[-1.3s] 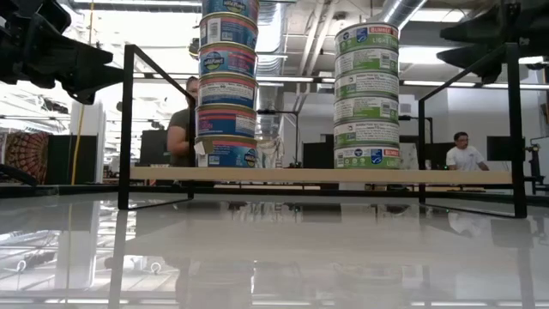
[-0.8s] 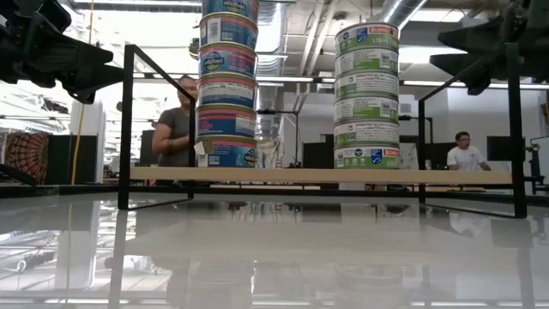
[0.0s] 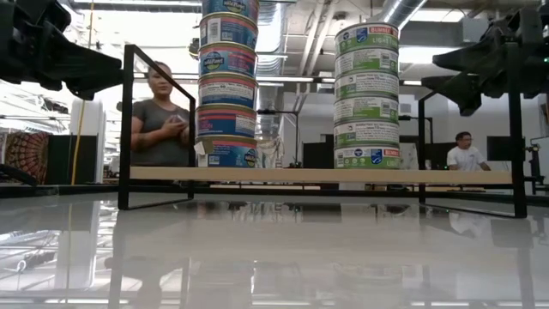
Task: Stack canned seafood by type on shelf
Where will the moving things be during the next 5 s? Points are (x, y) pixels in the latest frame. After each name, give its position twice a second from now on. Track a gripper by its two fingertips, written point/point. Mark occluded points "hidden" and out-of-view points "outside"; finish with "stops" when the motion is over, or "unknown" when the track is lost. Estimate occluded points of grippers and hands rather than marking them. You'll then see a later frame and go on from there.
robot's left gripper: (132, 82)/(121, 72) (132, 80)/(121, 72) (132, 82)/(121, 73) (132, 81)/(120, 72) (132, 80)/(121, 71) (132, 80)/(121, 71) (132, 78)/(121, 67) (133, 61)/(122, 55) (132, 77)/(120, 72) (131, 82)/(119, 78) (131, 83)/(119, 80)
robot's right gripper: (429, 65)/(420, 85) (432, 64)/(421, 86) (465, 42)/(439, 66) (485, 21)/(455, 47) (481, 38)/(454, 60) (470, 52)/(448, 71) (468, 63)/(447, 81) (466, 73)/(445, 88) stops

